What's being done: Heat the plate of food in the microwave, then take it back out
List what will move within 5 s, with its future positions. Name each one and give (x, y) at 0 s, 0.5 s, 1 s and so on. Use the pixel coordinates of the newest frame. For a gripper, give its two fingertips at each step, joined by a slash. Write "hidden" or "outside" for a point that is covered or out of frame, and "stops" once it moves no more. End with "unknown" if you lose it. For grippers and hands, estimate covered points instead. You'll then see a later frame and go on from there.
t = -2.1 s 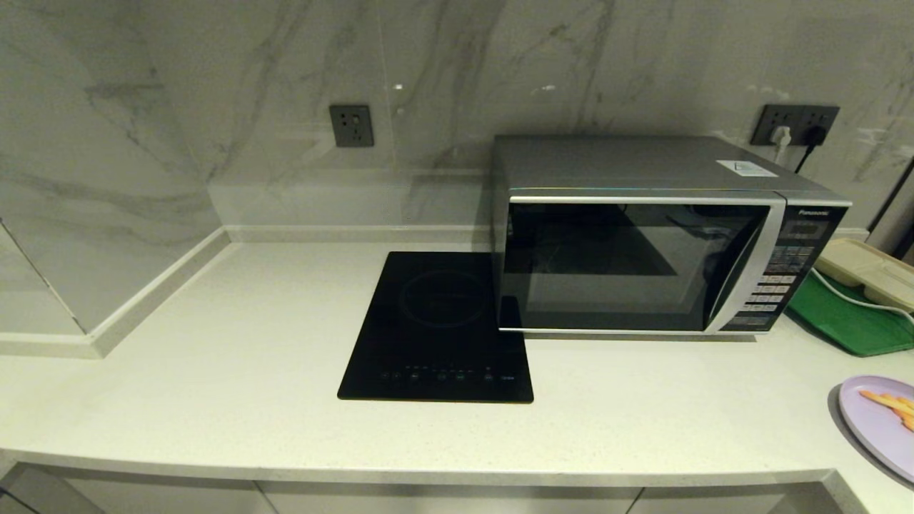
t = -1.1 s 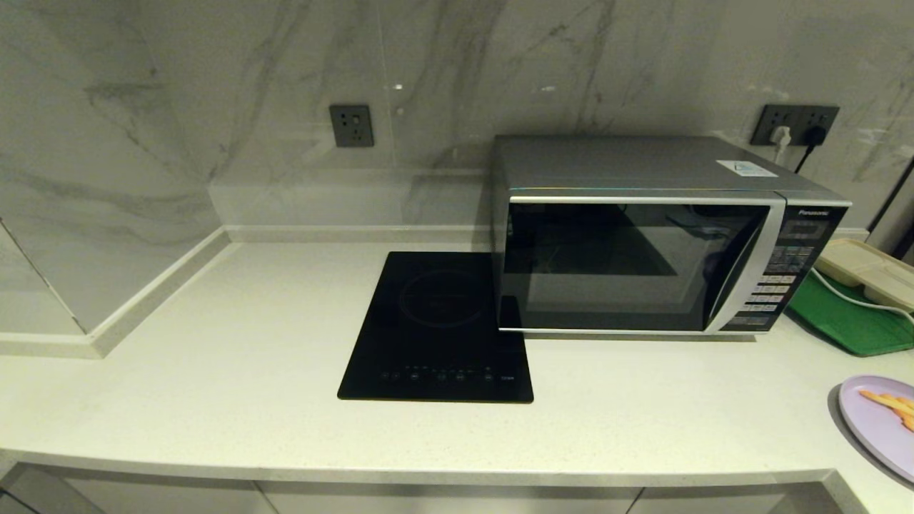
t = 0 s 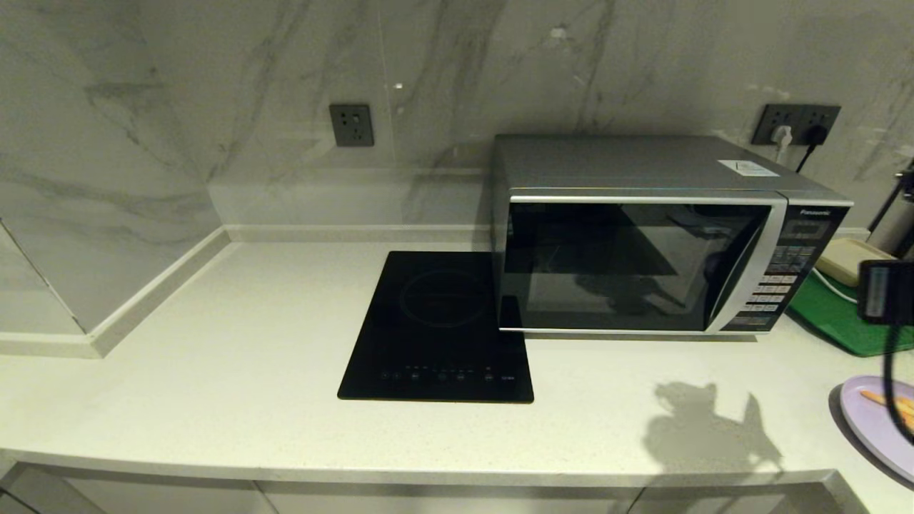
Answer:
microwave door with dark glass and silver handle: (631, 266) (631, 266) (631, 266) (631, 266) (631, 266) (635, 266) (644, 272) stops
robot's right gripper: (864, 272)/outside (738, 268)/(811, 266) (721, 291)/(791, 293) (724, 284)/(795, 288) (735, 278)/(808, 286) (754, 277)/(830, 289) (764, 286)/(847, 299) (726, 298)/(813, 305) (709, 288)/(779, 289) (794, 174)/(796, 174) (748, 194)/(750, 195)

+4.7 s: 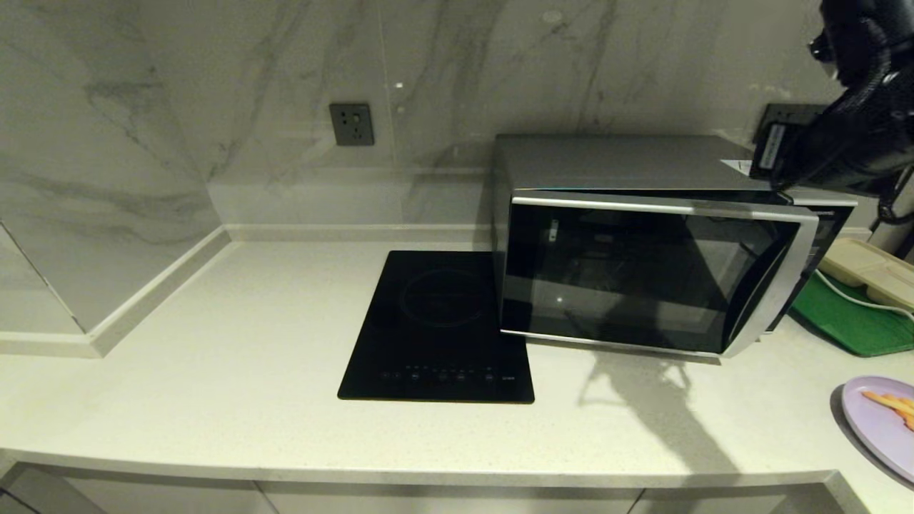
microwave door with dark glass and silver handle: (648, 276) (648, 276) (648, 276) (648, 276) (665, 298) (673, 328) (662, 352) (635, 368) (598, 375) (569, 376) (553, 377)
robot's right gripper: (772, 180)/(774, 181) (746, 192)/(748, 193) (738, 197)/(740, 197) (733, 208)/(735, 209) (764, 215)/(766, 215) (823, 229)/(825, 230) (799, 271)/(801, 272) (738, 294)/(740, 294) (692, 305)/(694, 306) (727, 304)/(729, 305) (813, 317)/(816, 318)

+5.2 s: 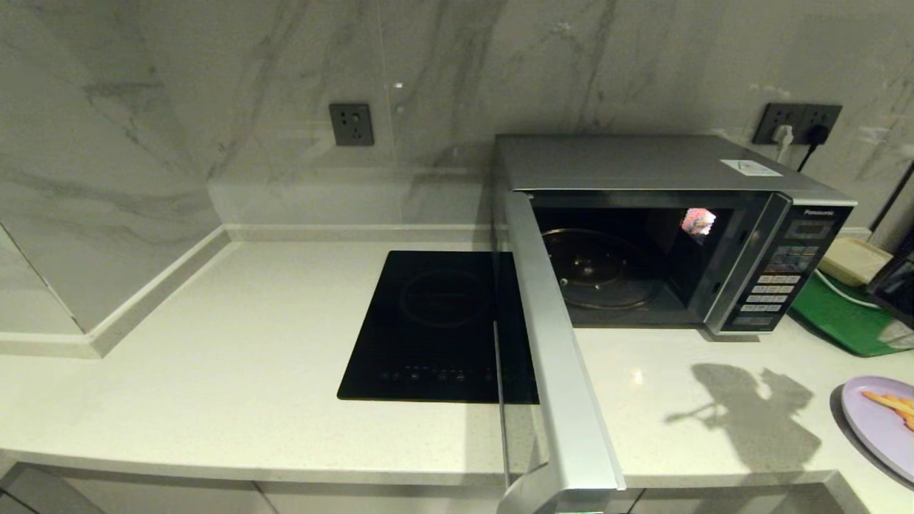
robot's right gripper: (886, 338)/(889, 340) outside outside outside outside outside outside outside outside outside outside

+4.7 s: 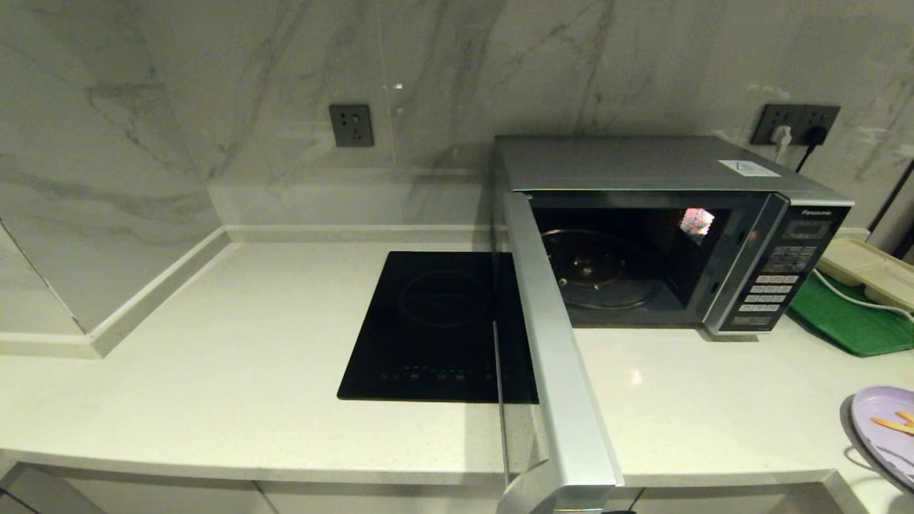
purple plate of fries: (911, 438) (893, 437) (874, 436) (823, 415) (743, 378) (692, 332) (648, 308) (626, 294) (615, 283) (607, 276) (601, 273)
robot's right gripper: outside outside outside outside (823, 420)/(825, 422) (766, 362)/(768, 363) (706, 333)/(707, 334) (679, 320)/(681, 321) (666, 309)/(667, 310) (655, 299)/(656, 300) (649, 295)/(650, 296)

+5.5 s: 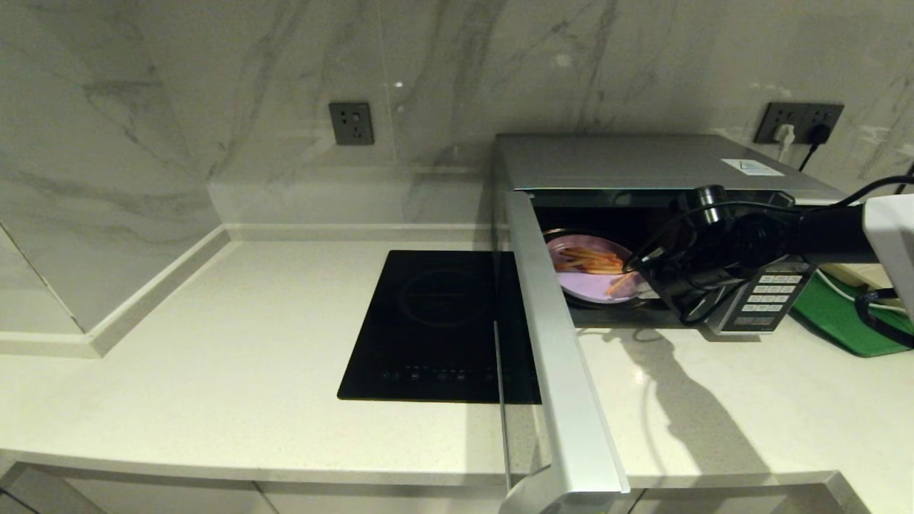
robot's right gripper: (642, 293)/(643, 294) (641, 292)/(642, 293) (642, 293)/(643, 294) (636, 280)/(652, 299) (640, 255)/(667, 288) (650, 277)/(685, 318) (664, 278)/(697, 317) (723, 314)/(724, 316) (734, 331)/(736, 332) (700, 310)/(703, 310) (578, 345)/(581, 344)

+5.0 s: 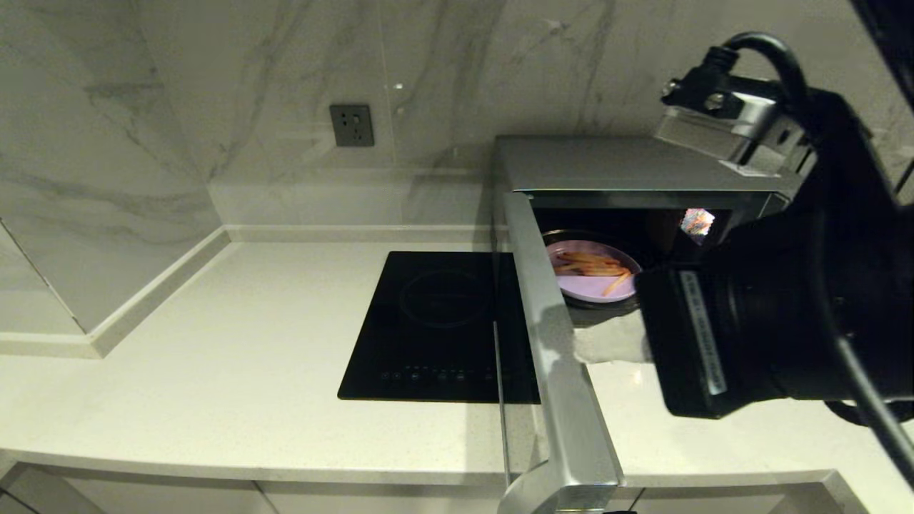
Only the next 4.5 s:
microwave door with dark glass and silver handle: (548, 377) (548, 377) (552, 377) (593, 375) (639, 366) (659, 348) (661, 326) (663, 304) (649, 279) (641, 271)
robot's right gripper: (578, 345)/(581, 344) (459, 386)/(462, 385) (478, 396)/(481, 396) (571, 367)/(574, 367) (658, 361)/(661, 361) (724, 330)/(727, 331) (751, 317)/(754, 318) (769, 289)/(771, 290) (778, 270)/(780, 271) (773, 229)/(775, 230)

